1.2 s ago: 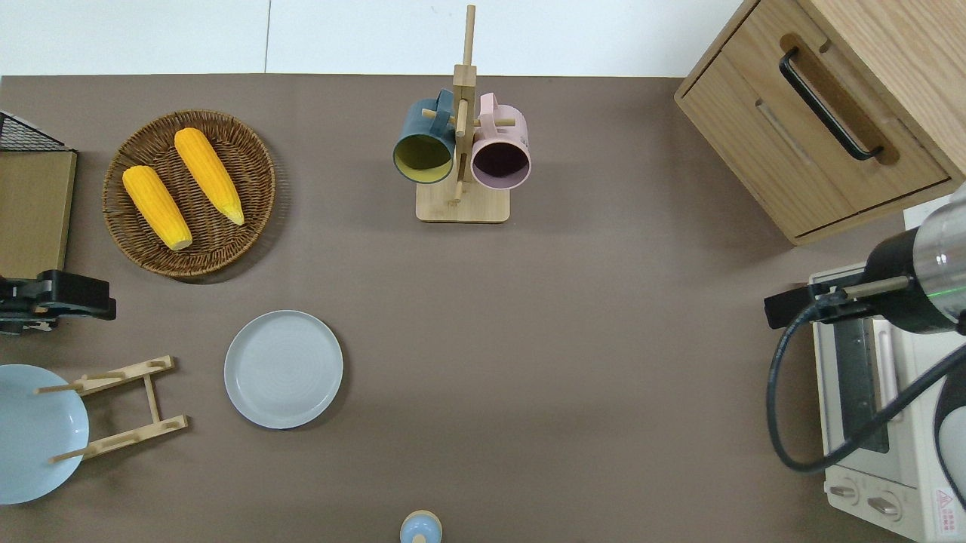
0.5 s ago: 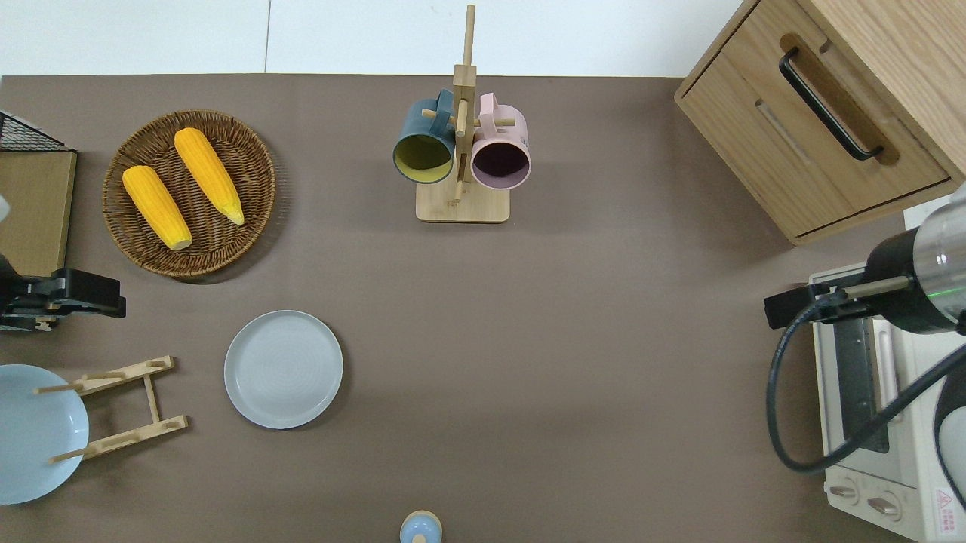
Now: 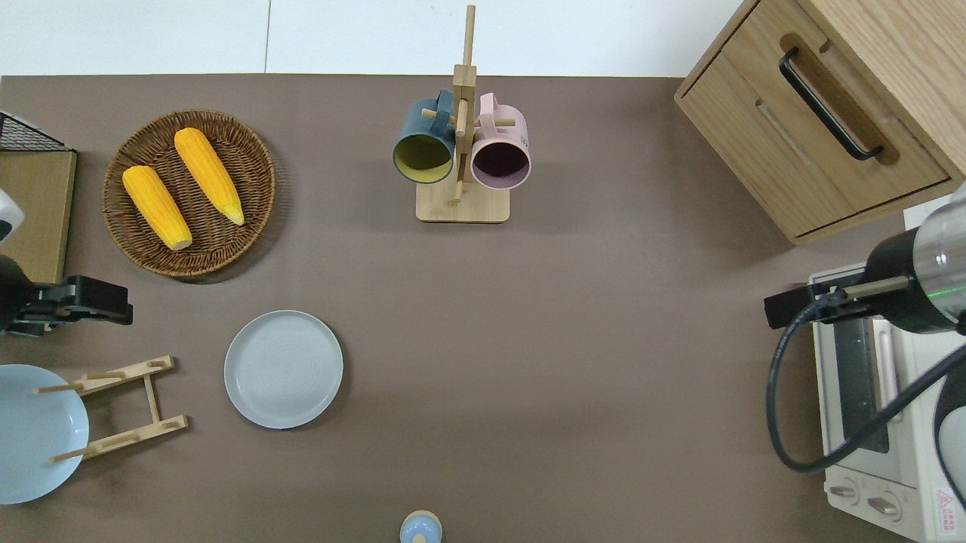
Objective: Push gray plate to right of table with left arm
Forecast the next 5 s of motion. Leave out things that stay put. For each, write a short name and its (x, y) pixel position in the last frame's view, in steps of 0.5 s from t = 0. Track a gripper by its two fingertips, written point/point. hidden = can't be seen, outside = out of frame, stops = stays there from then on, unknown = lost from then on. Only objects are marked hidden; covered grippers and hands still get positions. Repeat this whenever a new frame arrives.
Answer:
gray plate: (284, 368) (284, 368) (284, 368) (284, 368) (284, 368) (282, 369) (281, 370) (280, 371) (299, 367) (355, 357) (409, 348)
robot's left gripper: (128, 316)/(45, 327) (158, 340)/(83, 351) (194, 356)/(128, 366) (224, 372)/(165, 381) (240, 381)/(185, 389) (245, 379)/(203, 385) (229, 380)/(226, 380) (228, 379)/(227, 380) (245, 378)/(243, 378) (305, 375)/(304, 376) (362, 370)/(361, 370)

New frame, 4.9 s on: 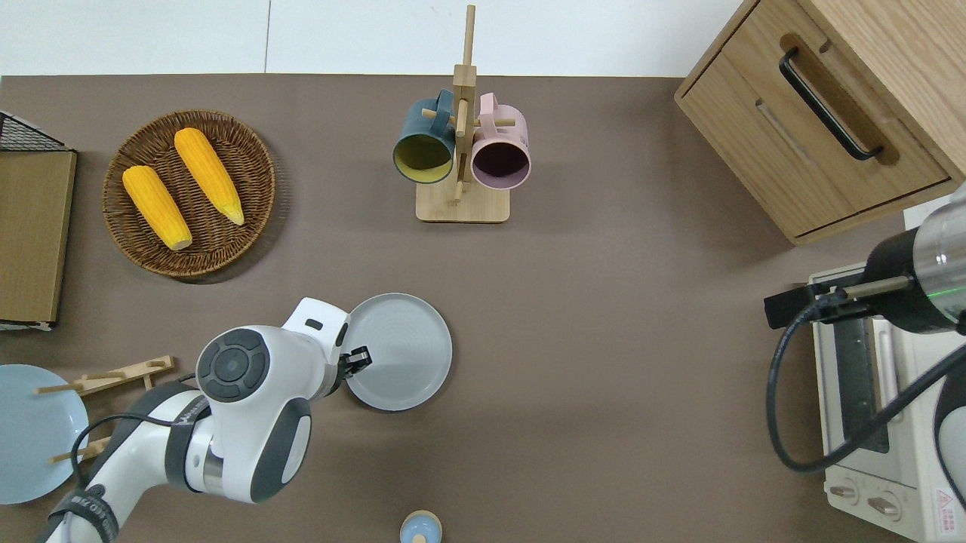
gray plate: (394, 351) (451, 342) (509, 333) (521, 332) stops
robot's left gripper: (348, 372)/(347, 372) (403, 365)/(402, 365) (466, 362)/(465, 363) (487, 360)/(468, 372) (499, 351)/(455, 379) (489, 345)/(440, 375) (369, 347)/(299, 372) (249, 349)/(171, 366) (139, 352)/(54, 365) (116, 337)/(27, 351) (99, 318)/(9, 334)

